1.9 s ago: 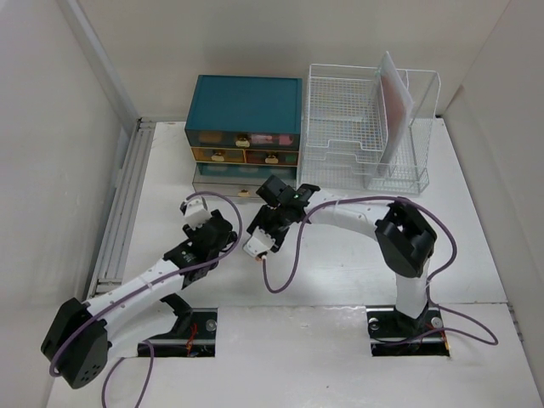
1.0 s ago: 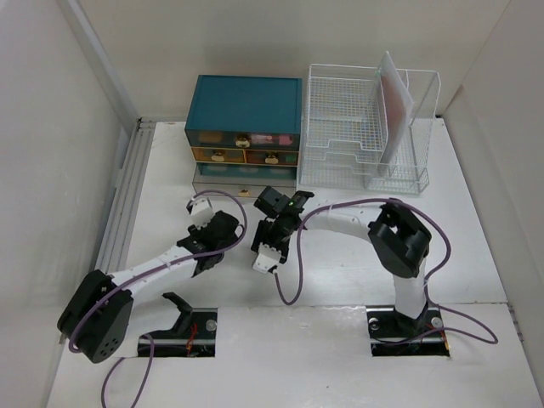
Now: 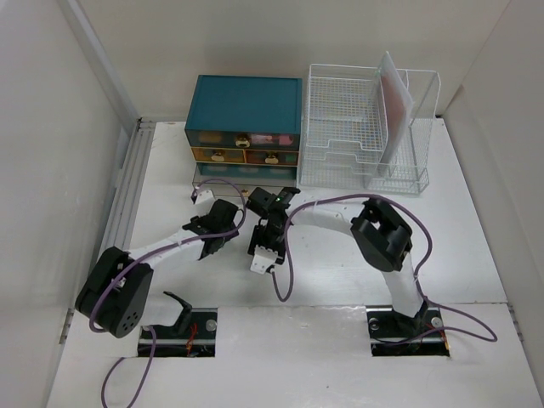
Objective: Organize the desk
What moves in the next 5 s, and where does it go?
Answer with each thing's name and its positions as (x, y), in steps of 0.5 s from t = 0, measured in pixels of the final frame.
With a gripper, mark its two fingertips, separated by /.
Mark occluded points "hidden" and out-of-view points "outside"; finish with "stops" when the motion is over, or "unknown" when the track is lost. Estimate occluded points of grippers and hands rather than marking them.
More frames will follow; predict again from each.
robot's left gripper: (214, 235)/(229, 229) (218, 235)/(232, 229) (224, 236)/(236, 231) (228, 241)/(239, 236) (232, 242)/(238, 239) (234, 243)/(240, 241) (237, 234)/(243, 232) (235, 210)/(237, 210) (226, 204)/(228, 203) (202, 178)/(208, 175) (188, 177)/(212, 166)
robot's right gripper: (270, 255)/(255, 249) (270, 255)/(256, 250) (271, 253)/(258, 249) (276, 251)/(263, 249) (278, 252)/(271, 250) (274, 250)/(268, 247) (267, 237)/(262, 231) (267, 223)/(263, 217) (263, 217)/(260, 210) (266, 190)/(265, 183) (264, 181)/(263, 167)

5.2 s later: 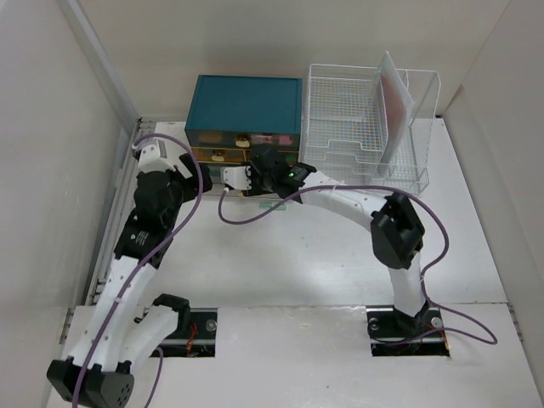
robot's left gripper: (179, 178)/(206, 168) (169, 185)/(198, 176) (164, 185)/(193, 177) stops
robot's right gripper: (263, 181)/(262, 168) (270, 199)/(270, 196) (277, 214)/(275, 206) (279, 213)/(278, 201) (279, 210)/(278, 195) (273, 208)/(272, 194) (275, 213)/(274, 207) (262, 206)/(261, 200) (265, 172)/(265, 165) (268, 162)/(269, 155) (264, 162)/(265, 156)

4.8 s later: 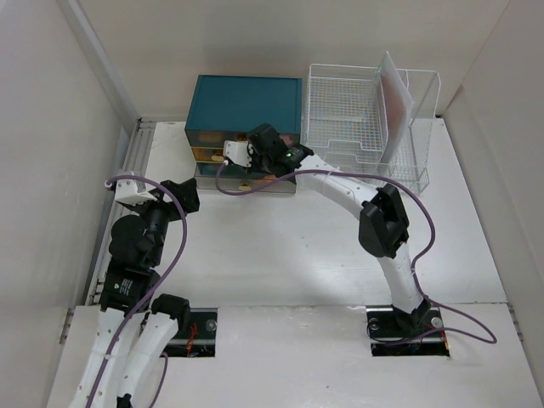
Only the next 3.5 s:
clear teal bottom drawer: (245, 175) (245, 175) (245, 175) (245, 175) (245, 172) (246, 166) stops
robot's right gripper: (267, 161)/(268, 155) (258, 167)/(259, 162) (258, 174)/(259, 164) (250, 184)/(250, 184) (255, 182)/(255, 182) (263, 169)/(263, 169) (258, 187)/(258, 186) (255, 196)/(264, 165)

